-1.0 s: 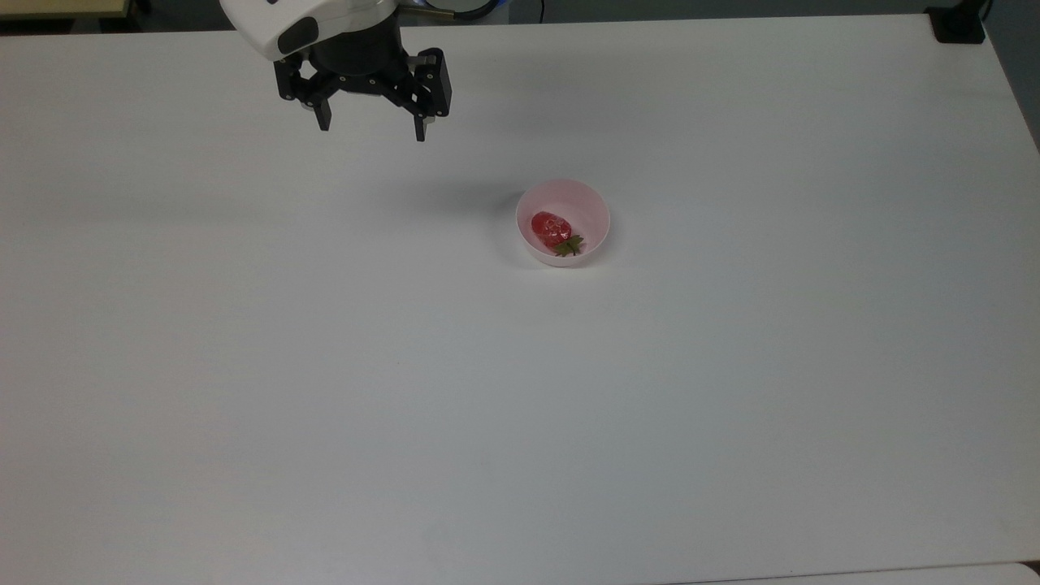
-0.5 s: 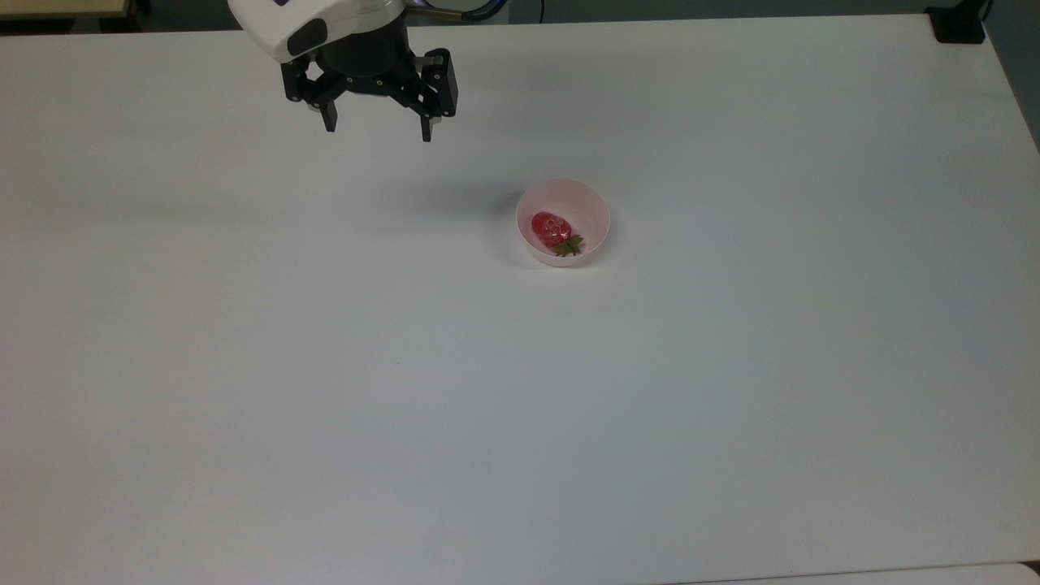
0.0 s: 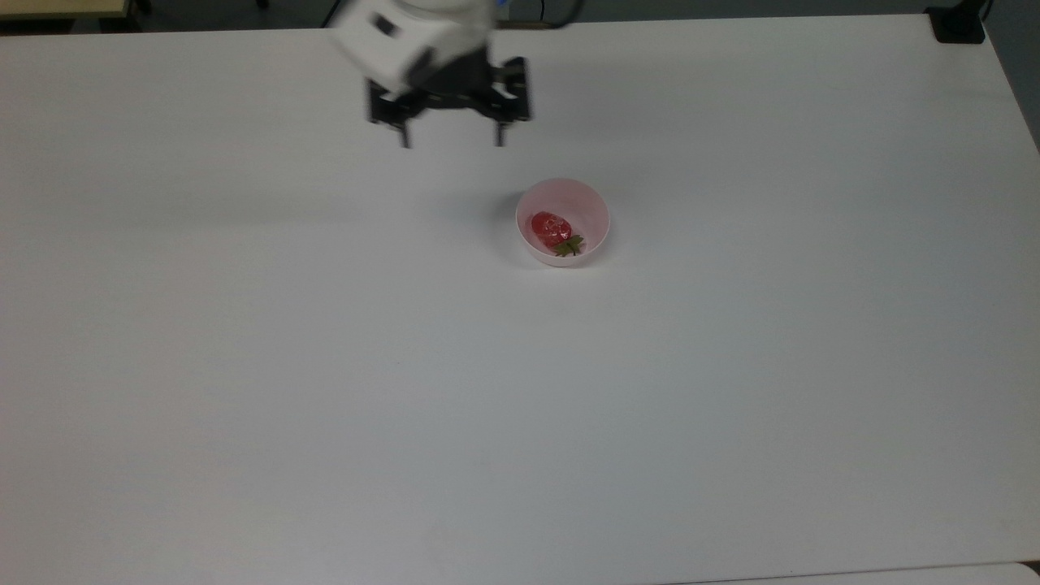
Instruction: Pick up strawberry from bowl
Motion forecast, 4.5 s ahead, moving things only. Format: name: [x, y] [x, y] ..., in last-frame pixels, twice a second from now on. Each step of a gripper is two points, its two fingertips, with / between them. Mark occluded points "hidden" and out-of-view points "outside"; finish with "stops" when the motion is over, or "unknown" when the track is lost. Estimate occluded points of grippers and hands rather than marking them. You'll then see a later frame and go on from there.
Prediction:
red toy strawberry: [556, 234] [556, 234] [556, 234] [558, 238] [559, 229] [559, 226] [551, 216] [474, 173] [380, 161] [333, 167]
gripper: [414, 139]/[498, 138] [529, 196]/[590, 184] [538, 224]/[593, 211] [539, 242]/[588, 228] [545, 247]/[579, 237] [548, 245]/[575, 237] [548, 238]/[575, 230] [470, 171]/[501, 162] [351, 165]/[380, 157] [325, 169]/[352, 161]

